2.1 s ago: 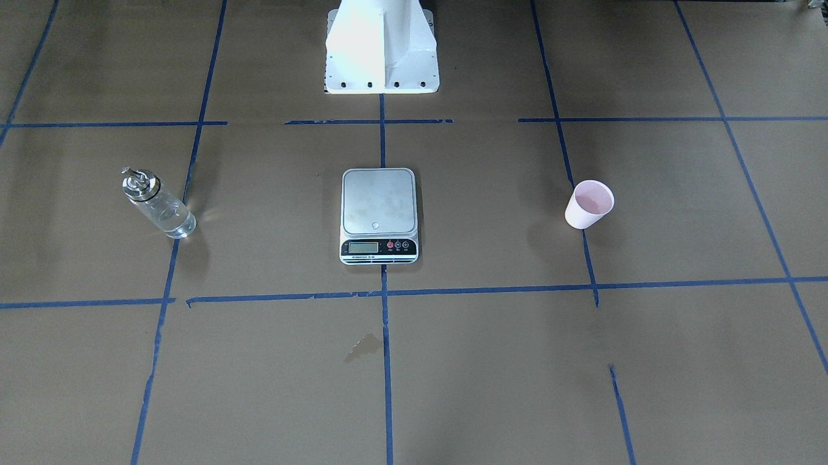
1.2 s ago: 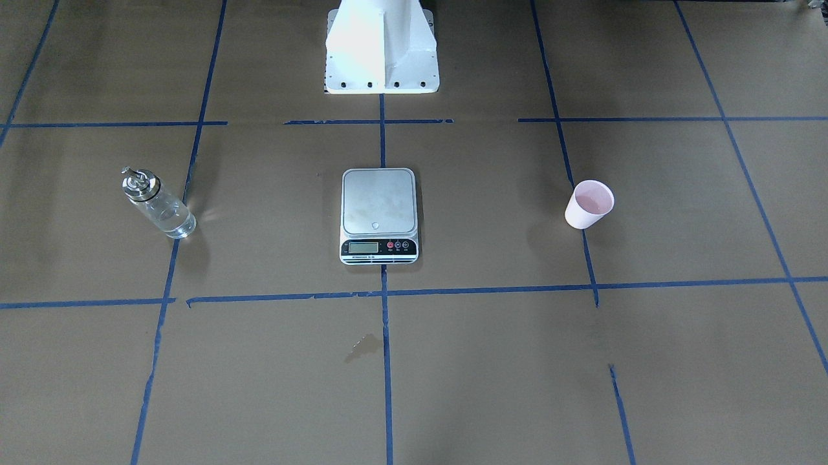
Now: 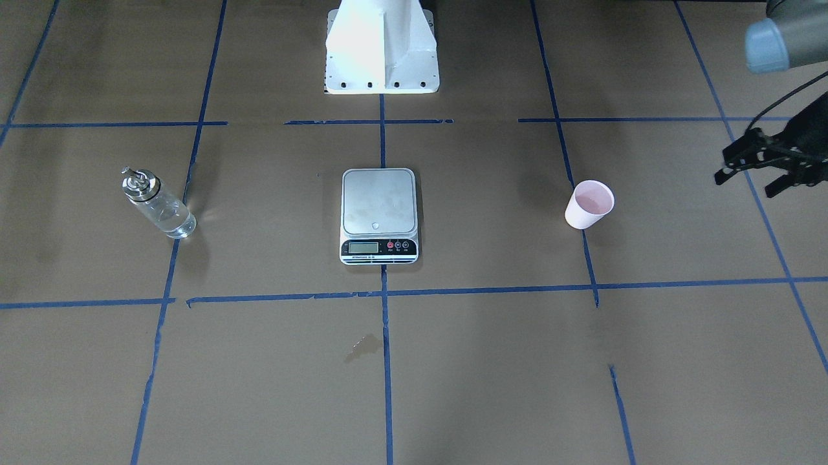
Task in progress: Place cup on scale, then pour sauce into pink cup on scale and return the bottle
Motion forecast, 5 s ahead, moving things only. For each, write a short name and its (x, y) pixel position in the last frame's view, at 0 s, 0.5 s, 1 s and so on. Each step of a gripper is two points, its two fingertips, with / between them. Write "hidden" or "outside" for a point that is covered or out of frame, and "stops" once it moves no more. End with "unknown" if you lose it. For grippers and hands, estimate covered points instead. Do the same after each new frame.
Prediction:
pink cup: (589, 204) (589, 204) (589, 204) (589, 204) (581, 201) (571, 198) (560, 194) (510, 190) (438, 186) (379, 184) (378, 186)
robot's left gripper: (770, 194)/(723, 181) (675, 201)/(630, 193) (658, 207)/(615, 202) (632, 202)/(591, 198) (621, 202)/(589, 199) (609, 202)/(593, 200) (593, 193)/(591, 193) (509, 180)/(508, 180) (418, 175)/(416, 175) (399, 178)/(397, 178) (397, 180)/(390, 179)

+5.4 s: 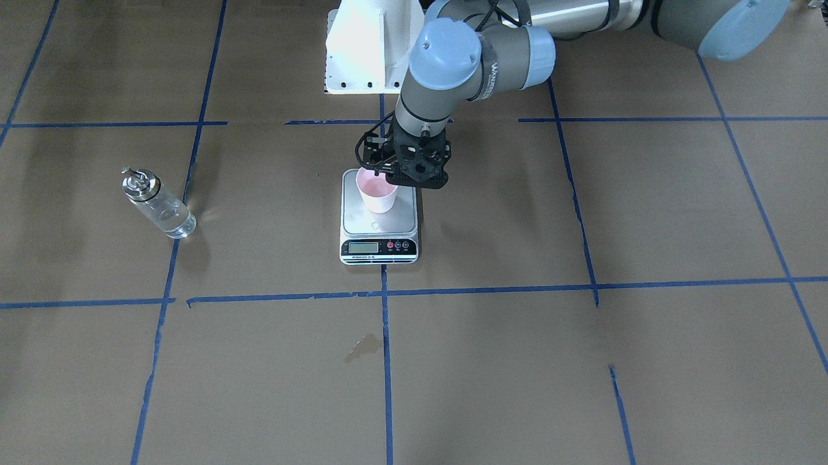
robot's left gripper: (415, 175)/(379, 171) (448, 171)/(401, 164) (475, 183)/(425, 178) (508, 198)/(458, 190) (565, 212)/(516, 201) (615, 223)/(565, 209) (635, 224)/(584, 210) (637, 224)/(586, 209) stops
robot's right gripper: outside (49, 173)/outside (141, 147)/(96, 154) (183, 160)/(136, 162) (194, 175)/(145, 177) (179, 185)/(131, 187) (184, 193)/(135, 196) (189, 194)/(139, 198) (187, 201)/(137, 204) (187, 211)/(136, 214) (185, 216)/(137, 218)

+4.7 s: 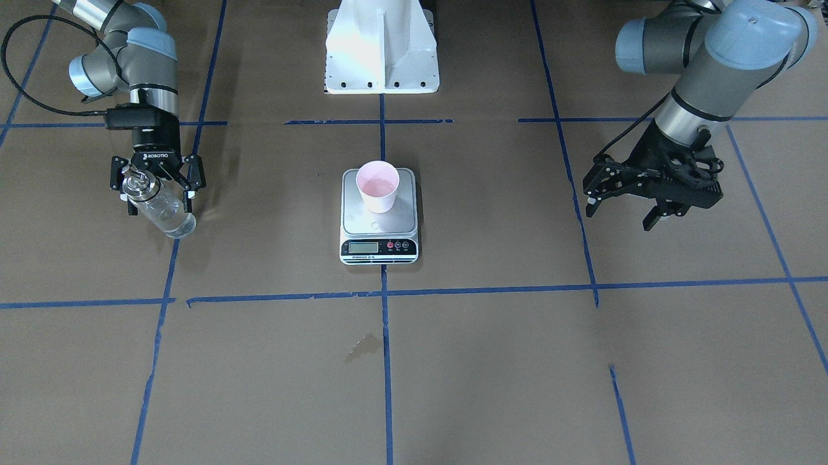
clear glass bottle with metal spout: (160, 204) (170, 204) (180, 204) (210, 203) (245, 201) (278, 199) (281, 193) (283, 187) (285, 184) stops
robot's left gripper: (642, 227)/(590, 213) (642, 225)/(590, 212) (645, 222)/(593, 209) (663, 216)/(611, 202) (712, 220)/(657, 203) (726, 220)/(669, 204) (727, 218)/(670, 202) (727, 216)/(671, 200) (726, 214)/(671, 198) stops
robot's right gripper: (187, 213)/(137, 216) (183, 216)/(143, 220) (200, 214)/(163, 221) (235, 228)/(197, 230) (268, 229)/(232, 225) (290, 216)/(263, 208) (280, 212)/(263, 202) (286, 206)/(272, 194) (294, 202)/(286, 190) (292, 202)/(290, 190) (289, 201)/(293, 190)

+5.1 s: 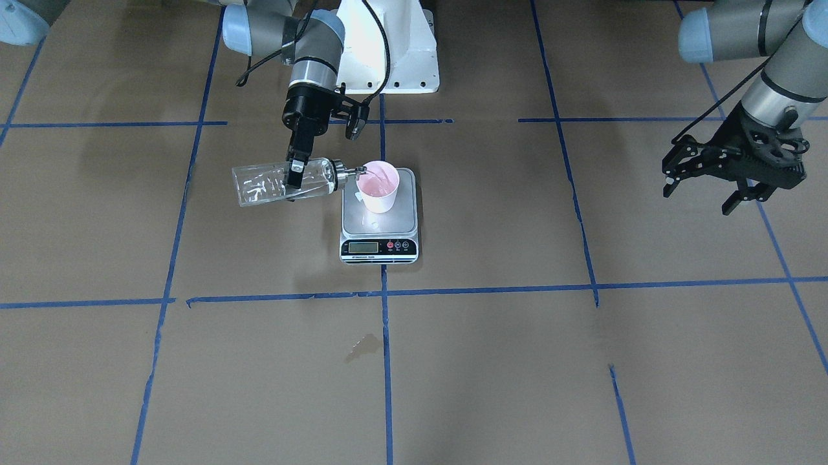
clear glass bottle with metal spout: (288, 182) (286, 180) (288, 178) (296, 175) (270, 175) (228, 177) (185, 179) (170, 182) stops
robot's right gripper: (288, 200)/(293, 190) (286, 200)/(292, 188) (289, 199)/(288, 187) (304, 194)/(284, 183) (313, 185)/(277, 183) (246, 179)/(210, 185) (197, 188)/(162, 192) (190, 197)/(155, 200) (190, 199)/(155, 202) (189, 201)/(154, 204) (194, 197)/(145, 200)

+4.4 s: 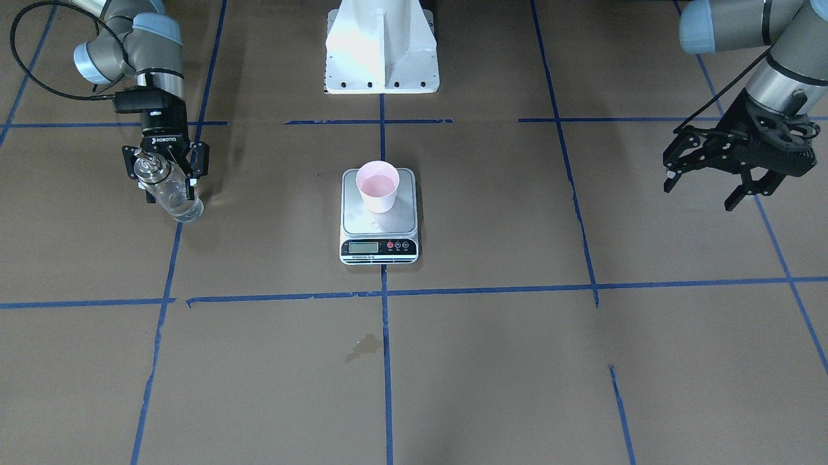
robot's left gripper: (724, 207)/(668, 190) (726, 205)/(669, 188) (733, 203)/(675, 186) (737, 202)/(678, 186) (740, 202)/(682, 185) (741, 202)/(683, 186) (741, 205)/(683, 189) (742, 210)/(686, 196) (754, 209)/(702, 192) outside/(808, 198) outside
robot's right gripper: (189, 201)/(155, 203) (195, 197)/(146, 200) (190, 193)/(141, 196) (200, 184)/(151, 189) (201, 164)/(154, 171) (184, 147)/(137, 155) (149, 154)/(99, 159) (84, 180)/(29, 183) outside outside outside

